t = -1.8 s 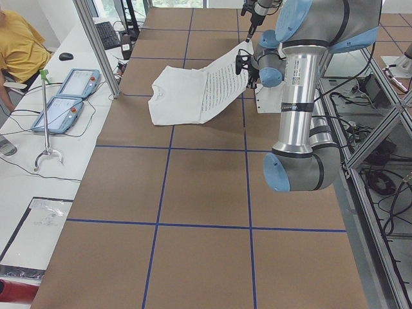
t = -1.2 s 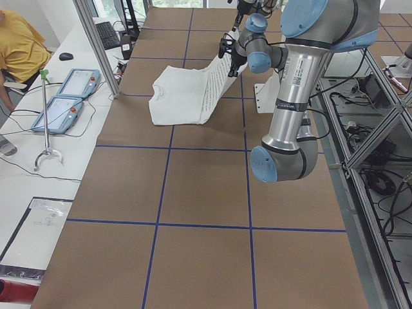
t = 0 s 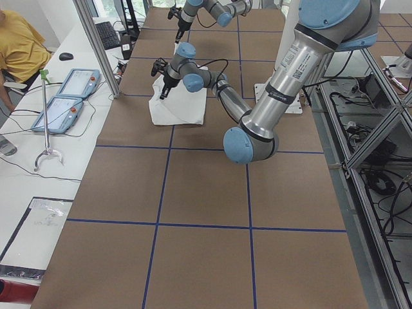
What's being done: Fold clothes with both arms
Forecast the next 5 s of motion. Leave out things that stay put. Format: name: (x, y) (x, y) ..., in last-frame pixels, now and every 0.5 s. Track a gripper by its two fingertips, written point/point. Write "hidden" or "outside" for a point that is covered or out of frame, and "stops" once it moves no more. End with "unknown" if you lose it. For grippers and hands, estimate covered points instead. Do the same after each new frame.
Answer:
white T-shirt: (178, 94) (178, 95) (178, 96) (178, 96) (178, 96) (178, 96) (178, 95) (177, 99) (174, 107) (171, 114) (167, 119)
robot's left gripper: (162, 99)/(162, 98) (156, 112)/(156, 112) (163, 116)/(163, 115) (163, 115)/(164, 112) (168, 123)/(175, 111) (186, 126)/(191, 113) (194, 124)/(198, 114) (197, 120)/(198, 118) (197, 126)/(198, 125) (159, 139)/(159, 139) (130, 138)/(131, 137)
robot's right gripper: (177, 44)/(178, 43) (169, 57)/(169, 57) (171, 64)/(171, 64) (170, 66)/(171, 63) (172, 65)/(174, 56) (173, 65)/(175, 56) (173, 65)/(175, 56) (173, 65)/(175, 57) (174, 66)/(176, 57) (174, 67)/(176, 58) (174, 69)/(176, 61)

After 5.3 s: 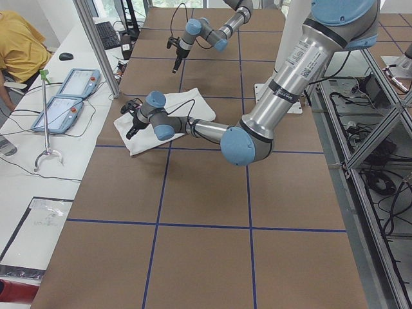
white T-shirt: (164, 120) (164, 120) (164, 120) (164, 120) (165, 119) (172, 110) (178, 101) (180, 101) (182, 101) stops
robot's left gripper: (129, 139)/(134, 133) (132, 139)/(142, 128) (135, 141)/(143, 130) (135, 141)/(144, 130) stops
robot's right gripper: (174, 74)/(176, 66) (166, 91)/(170, 85) (166, 99)/(169, 93) (167, 99)/(169, 94) (168, 98)/(168, 96) (172, 90)/(172, 89) (191, 80)/(191, 80) (203, 83)/(203, 83) (202, 83)/(202, 78) (206, 84)/(206, 75) (219, 89)/(216, 79)

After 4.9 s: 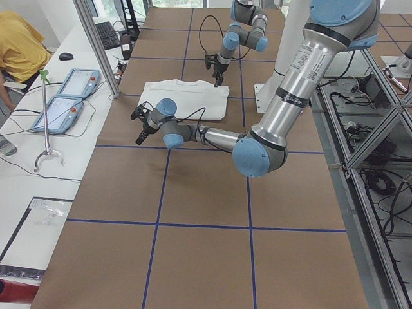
robot's left gripper: (138, 143)/(146, 131) (138, 143)/(147, 131) (139, 143)/(147, 131) (139, 143)/(147, 131) (139, 143)/(147, 131) (139, 143)/(147, 131) (140, 143)/(148, 131) (143, 142)/(151, 130) stops
robot's right gripper: (216, 88)/(214, 78) (223, 91)/(221, 85) (225, 92)/(222, 87) (225, 94)/(222, 88) (224, 95)/(221, 89) (224, 95)/(222, 90) (223, 92)/(223, 91) (224, 82)/(224, 82) (226, 78)/(225, 75) (216, 80)/(214, 70) (209, 82)/(206, 71)

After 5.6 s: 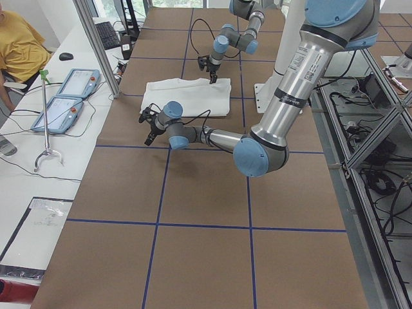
robot's left gripper: (146, 143)/(154, 131) (146, 143)/(154, 131) (147, 143)/(154, 131) (147, 143)/(154, 131) (147, 143)/(154, 131) (148, 145)/(155, 133) (148, 145)/(156, 133) (149, 145)/(156, 133) (149, 144)/(156, 132) (149, 141)/(157, 129) (159, 126)/(165, 112)
robot's right gripper: (211, 84)/(208, 73) (212, 85)/(209, 74) (205, 78)/(202, 66) (197, 72)/(195, 61) (187, 80)/(185, 69) (181, 88)/(179, 77) (180, 86)/(178, 75) (177, 82)/(175, 71) (176, 77)/(174, 65) (171, 67)/(170, 56) (177, 65)/(176, 57)

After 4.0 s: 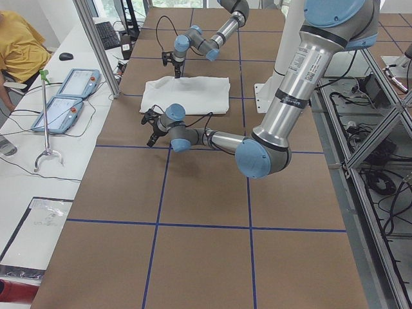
robot's left gripper: (149, 144)/(156, 132) (149, 142)/(156, 130) (157, 127)/(163, 114) (191, 113)/(196, 99) (219, 111)/(221, 96) (222, 115)/(223, 101) (222, 112)/(222, 106) (222, 114)/(222, 106) (222, 112)/(222, 106) (222, 109)/(222, 108) (222, 108)/(222, 108)
robot's right gripper: (176, 78)/(175, 67) (172, 67)/(170, 56) (175, 66)/(175, 57) (195, 61)/(198, 57) (211, 67)/(214, 65) (212, 68)/(215, 66) (212, 68)/(215, 66) (212, 68)/(215, 66) (213, 70)/(216, 68) (213, 74)/(219, 73) (217, 82)/(223, 81)

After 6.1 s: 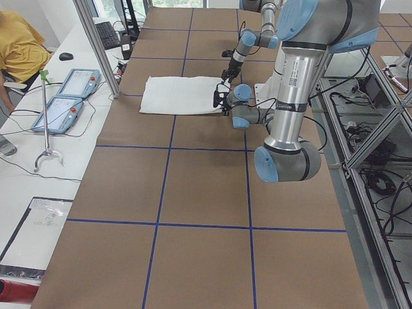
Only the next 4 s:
white T-shirt: (185, 95) (185, 95) (185, 95) (185, 95) (186, 94) (196, 93) (203, 94) (201, 95) (197, 97)
robot's left gripper: (222, 108)/(222, 108) (221, 108)/(221, 108) (221, 108)/(221, 108) (222, 108)/(222, 108) (224, 102)/(224, 102) (233, 83)/(233, 83) (235, 73)/(235, 73) (212, 81)/(212, 81) (191, 91)/(191, 90)
robot's right gripper: (222, 85)/(229, 84) (222, 86)/(229, 84) (222, 87)/(228, 86) (223, 87)/(224, 87) (223, 82)/(224, 82) (235, 66)/(236, 66) (232, 60)/(232, 60) (217, 62)/(218, 62) (203, 67)/(203, 67)

